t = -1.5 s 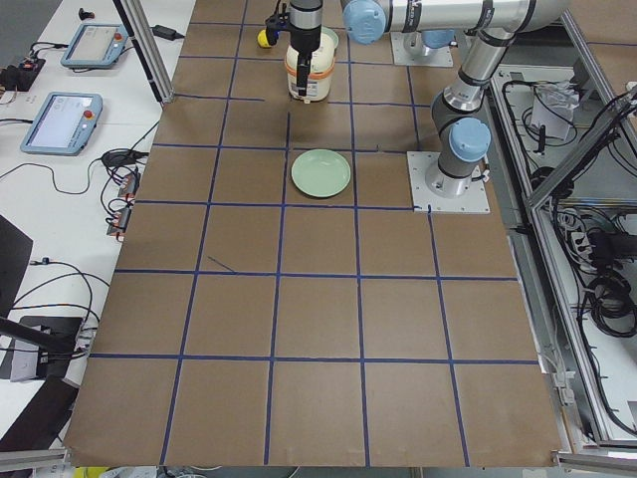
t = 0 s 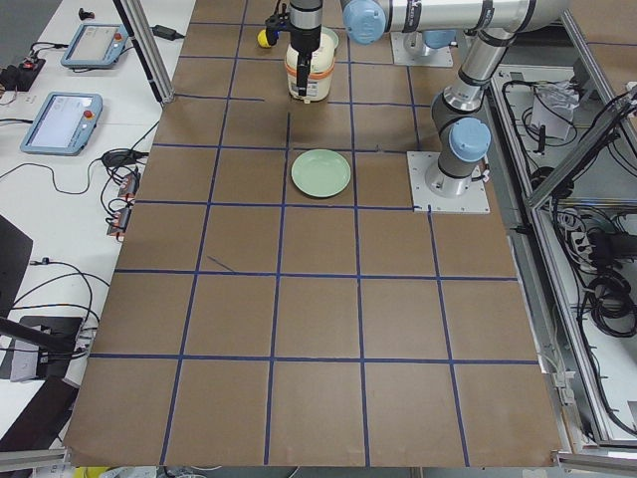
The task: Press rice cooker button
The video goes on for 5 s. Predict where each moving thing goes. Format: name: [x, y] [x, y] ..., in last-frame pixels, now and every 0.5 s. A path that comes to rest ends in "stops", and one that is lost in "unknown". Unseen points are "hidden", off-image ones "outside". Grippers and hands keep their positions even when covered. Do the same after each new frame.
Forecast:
white rice cooker lid: [310, 51] [310, 51] [310, 51] [310, 51] [310, 51] [310, 51] [310, 51] [310, 51] [309, 47] [309, 42] [309, 37]

